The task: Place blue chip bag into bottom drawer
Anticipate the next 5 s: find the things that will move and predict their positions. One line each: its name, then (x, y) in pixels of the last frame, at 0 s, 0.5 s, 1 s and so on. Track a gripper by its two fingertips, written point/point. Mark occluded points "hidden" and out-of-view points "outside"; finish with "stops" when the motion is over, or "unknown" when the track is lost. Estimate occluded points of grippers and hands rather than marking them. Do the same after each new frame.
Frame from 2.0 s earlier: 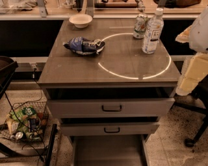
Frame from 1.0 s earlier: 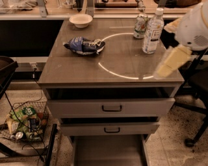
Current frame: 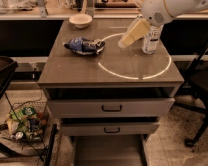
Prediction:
blue chip bag: (84, 46) (84, 46) (84, 46) (84, 46) (84, 46) (84, 46) (83, 45) (81, 45) (79, 46) stops
robot gripper: (121, 45)/(135, 1) (107, 41)/(122, 5) (97, 42)/(112, 11) (89, 45)/(103, 16) (82, 47)/(94, 22) (79, 56)/(90, 31) (77, 62)/(88, 37) (78, 58)/(84, 41) (79, 54)/(82, 46) stops

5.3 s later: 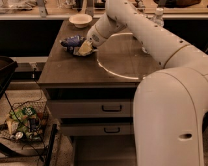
blue chip bag: (79, 46) (79, 46) (79, 46) (79, 46) (79, 46) (79, 46) (79, 46) (78, 44) (79, 35) (88, 29) (107, 29)
robot gripper: (79, 53)/(81, 47) (79, 53)/(81, 47) (79, 53)/(81, 47) (79, 53)/(81, 47) (79, 53)/(81, 47) (79, 53)/(81, 47) (79, 53)/(81, 47) (80, 51)/(82, 44) (81, 42)/(83, 35) (89, 37)/(91, 30) (107, 37)/(109, 29)

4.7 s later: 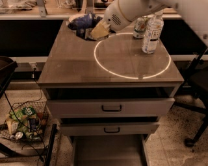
blue chip bag: (90, 27) (115, 33) (138, 45) (150, 72) (155, 106) (145, 132) (143, 132) (139, 140) (135, 148) (130, 155) (124, 155)
robot gripper: (92, 35)/(94, 28) (115, 41)/(117, 33) (138, 54)/(141, 44) (151, 81)/(153, 71) (156, 117)/(158, 107) (146, 142)/(148, 134) (144, 142)/(146, 134) (140, 149)/(142, 142) (136, 156)/(138, 150) (131, 162)/(133, 156) (125, 161)/(126, 156)

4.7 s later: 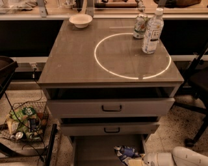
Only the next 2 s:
blue chip bag: (128, 156) (122, 155) (114, 154) (106, 153) (103, 156)
robot gripper: (129, 163)/(130, 157) (123, 161)/(124, 155) (114, 158)/(115, 154) (106, 157)/(107, 153) (102, 160)/(104, 156)

